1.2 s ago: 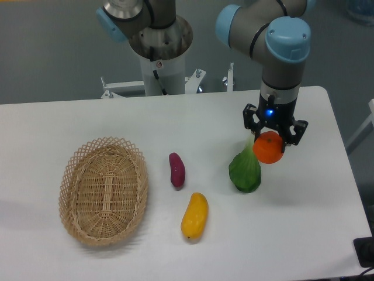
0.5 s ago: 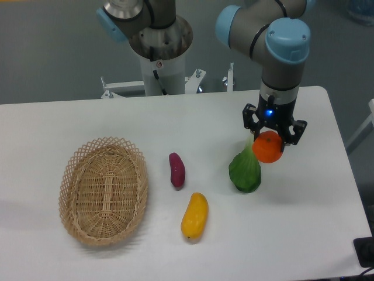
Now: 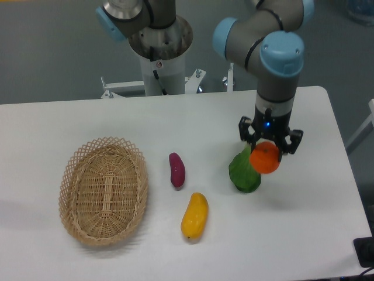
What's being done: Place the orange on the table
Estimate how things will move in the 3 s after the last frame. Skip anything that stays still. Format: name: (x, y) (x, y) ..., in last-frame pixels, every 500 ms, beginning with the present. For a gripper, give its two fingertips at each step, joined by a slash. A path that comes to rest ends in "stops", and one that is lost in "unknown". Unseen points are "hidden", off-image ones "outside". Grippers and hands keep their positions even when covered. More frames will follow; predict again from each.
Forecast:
orange fruit: (265, 158) (259, 178) (253, 198) (244, 205) (239, 207) stops
gripper: (276, 157)/(257, 152) (264, 182)/(245, 178) (263, 201)/(244, 197) (257, 203)/(238, 199) (249, 206)/(228, 201) (258, 205)/(226, 198) (277, 203)/(242, 196)

